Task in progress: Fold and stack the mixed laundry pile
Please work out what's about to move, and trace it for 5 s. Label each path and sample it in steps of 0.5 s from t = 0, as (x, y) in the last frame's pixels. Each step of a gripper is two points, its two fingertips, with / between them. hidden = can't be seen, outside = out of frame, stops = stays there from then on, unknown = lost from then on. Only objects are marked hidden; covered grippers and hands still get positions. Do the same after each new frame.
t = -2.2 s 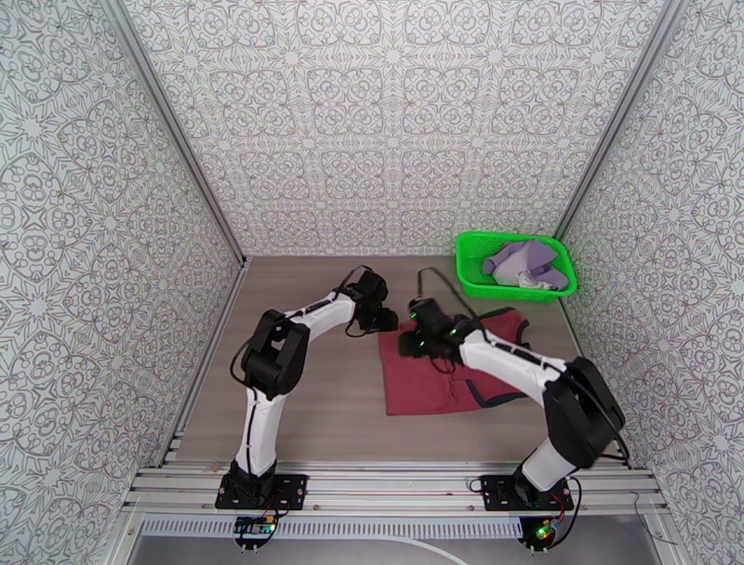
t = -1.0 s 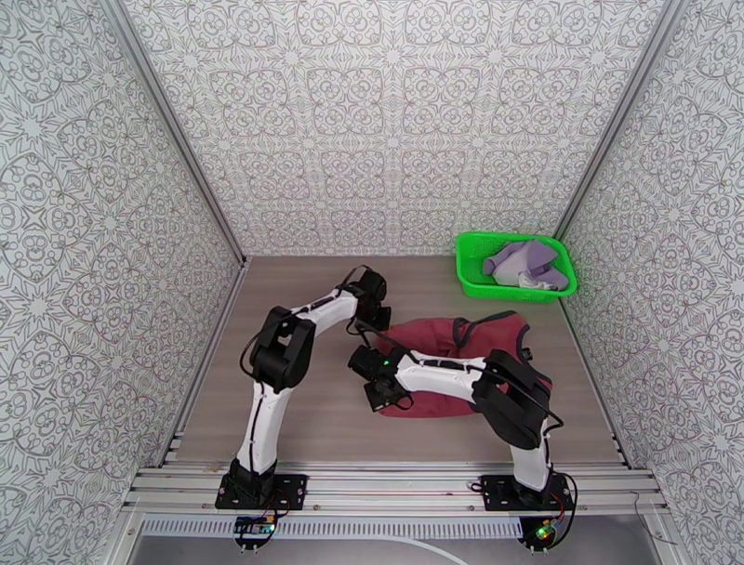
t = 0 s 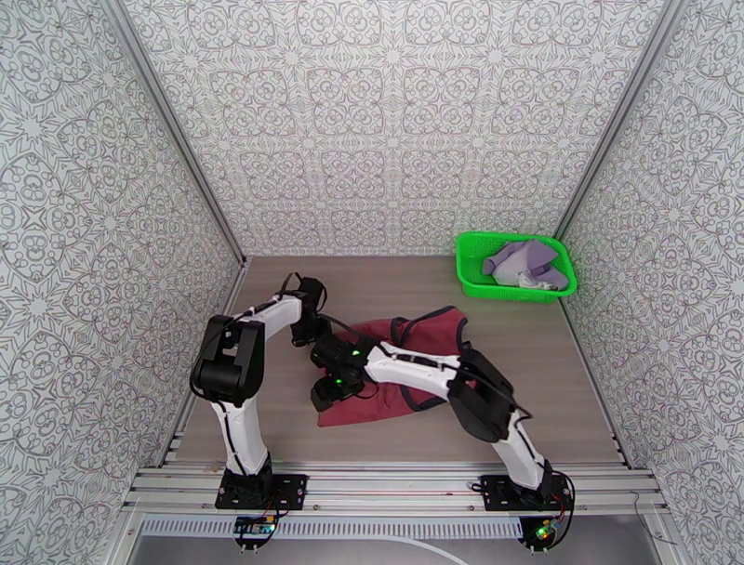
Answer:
left gripper: (325, 336)/(310, 344) (403, 292)/(398, 305) (444, 302)/(437, 315) (471, 311)/(462, 322) (476, 319)/(466, 329) (475, 328)/(465, 336) (468, 330)/(461, 335) (462, 333)/(458, 335) (462, 325)/(459, 327) (451, 311)/(448, 312) (427, 307)/(423, 308)
right gripper: (313, 399)/(322, 410) (427, 359)/(429, 374) (459, 366)/(464, 381) (477, 374)/(484, 386) (476, 379)/(480, 387) (475, 380)/(478, 385) (475, 380)/(477, 385) (474, 380)/(477, 385) (481, 374)/(483, 378) (478, 361)/(479, 367) (450, 359)/(451, 364)

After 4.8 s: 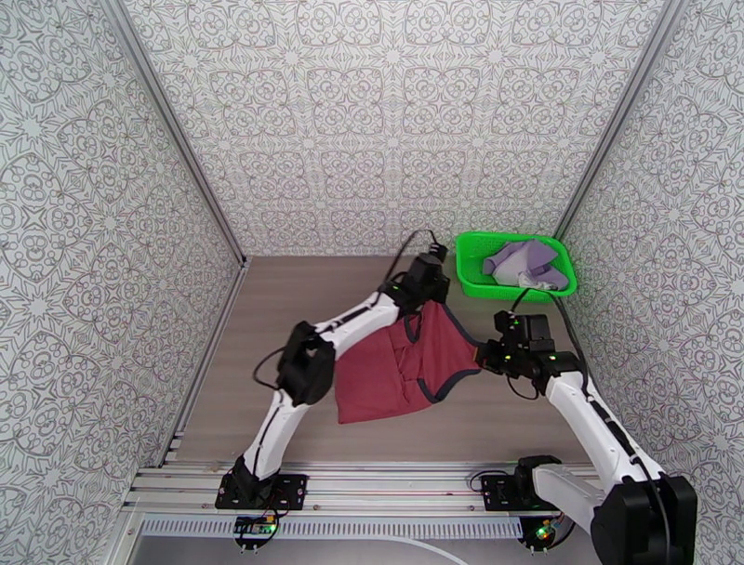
red tank top with dark trim: (401, 365) (382, 367) (377, 370) (377, 372) (376, 373) (375, 374) (374, 375) (373, 375) (385, 363) (405, 348) (408, 352)
left gripper: (443, 301)/(439, 302) (402, 315)/(399, 316) (374, 330)/(370, 331) (353, 346)/(350, 347) (349, 352)/(344, 355) (352, 352)/(343, 360) (355, 352)/(342, 365) (349, 359)/(337, 373) (340, 361)/(332, 375) (354, 357)/(349, 371) (383, 365)/(375, 378)
right gripper: (474, 353)/(475, 359) (413, 366)/(414, 372) (363, 387)/(365, 392) (345, 402)/(348, 407) (349, 397)/(353, 402) (362, 369)/(367, 377) (376, 341)/(382, 352) (385, 328)/(390, 335) (409, 323)/(413, 326) (444, 331)/(447, 336) (450, 349)/(453, 354)

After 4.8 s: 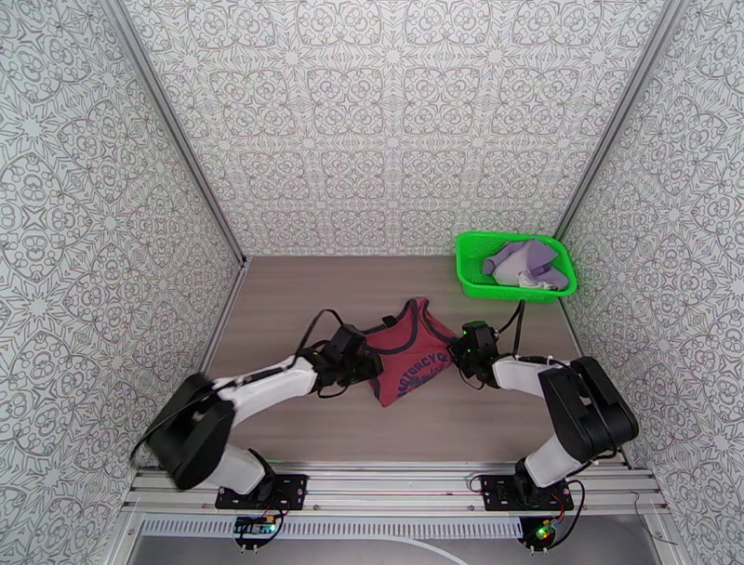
red tank top with dark trim: (408, 351) (409, 353) (403, 346) (396, 339) (389, 333) (387, 316) (387, 288) (387, 281) stops
left gripper: (380, 363)/(374, 377) (387, 367)/(377, 380) (375, 358)/(367, 367) (364, 348)/(358, 353) (352, 338)/(349, 339) (354, 321)/(351, 322) (354, 295)/(350, 296) (370, 277)/(357, 287) (349, 253)/(344, 265) (325, 225)/(323, 239) (325, 262)/(322, 277)
right gripper: (450, 348)/(452, 352) (451, 351)/(453, 356) (441, 346)/(443, 350) (431, 340)/(433, 345) (421, 335)/(423, 339) (419, 319)/(421, 324) (417, 290)/(419, 295) (406, 279)/(411, 288) (428, 256)/(430, 269) (479, 223)/(482, 235) (507, 251)/(510, 261)

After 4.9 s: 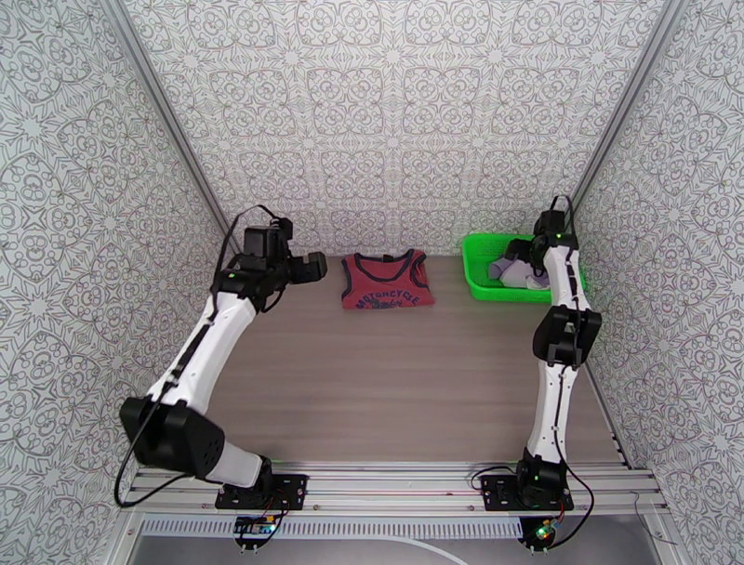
purple garment: (531, 266) (531, 266) (530, 263) (498, 223) (444, 289) (418, 333) (421, 331) (422, 330) (420, 338) (408, 365) (407, 373)
left gripper: (325, 260)/(322, 276) (325, 270)/(321, 285) (321, 274)/(319, 289) (316, 269)/(314, 285) (315, 287)/(312, 305) (363, 349)/(355, 366) (405, 391)/(393, 406) (404, 376)/(398, 381) (394, 359)/(390, 362) (367, 345)/(363, 349) (362, 338)/(358, 343)
right gripper: (507, 248)/(510, 259) (508, 264)/(511, 271) (511, 249)/(514, 253) (516, 173)/(517, 179) (436, 238)/(437, 244) (418, 290)/(420, 295) (423, 281)/(425, 287) (425, 282)/(426, 288) (431, 293)/(432, 299) (431, 337)/(434, 349) (415, 335)/(423, 351)

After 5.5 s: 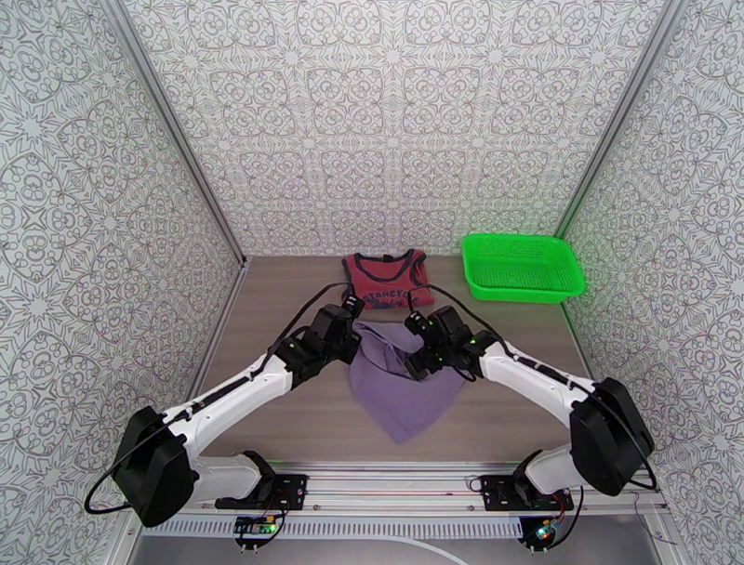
purple garment: (407, 373) (399, 369) (364, 345) (313, 344) (301, 345) (330, 346) (369, 352) (409, 357) (358, 346) (307, 335) (297, 330)
left gripper: (359, 337)/(356, 342) (352, 331)/(348, 335) (320, 298)/(316, 303) (287, 288)/(284, 292) (283, 276)/(280, 281) (329, 281)/(325, 285) (398, 301)/(395, 305) (467, 321)/(464, 324) (407, 300)/(403, 304) (347, 280)/(343, 284) (328, 267)/(325, 271)
right gripper: (406, 362)/(416, 378) (419, 342)/(422, 347) (410, 328)/(412, 334) (353, 345)/(355, 351) (296, 357)/(297, 362) (315, 363)/(316, 369) (376, 375)/(377, 382) (436, 387)/(437, 394) (380, 381)/(381, 387) (323, 375)/(325, 381) (307, 369)/(310, 375)

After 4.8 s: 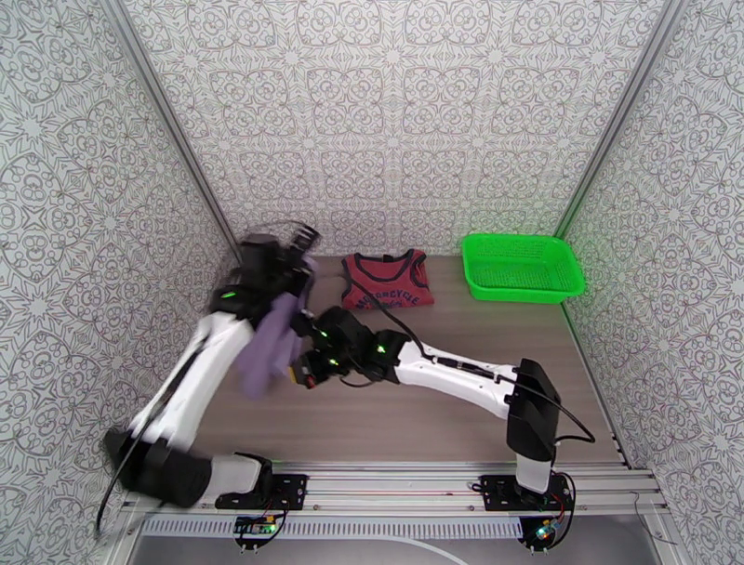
purple garment: (277, 329) (328, 331) (379, 333) (351, 333) (304, 332) (256, 330) (294, 340) (359, 354) (388, 357) (405, 357) (407, 357)
left gripper: (310, 267)/(307, 272) (355, 266)/(351, 270) (399, 264)/(396, 269) (363, 258)/(360, 262) (308, 250)/(304, 255) (252, 242)/(248, 247) (312, 267)/(308, 271) (409, 304)/(405, 307) (443, 308)/(434, 315) (444, 308)/(431, 320) (379, 324)/(370, 342)
right gripper: (289, 371)/(292, 377) (334, 366)/(336, 371) (379, 360)/(381, 366) (350, 363)/(351, 368) (301, 367)/(304, 373) (253, 371)/(256, 377) (305, 379)/(308, 384) (390, 388)/(391, 393) (434, 390)/(435, 396) (460, 386)/(463, 393) (458, 360)/(464, 375)

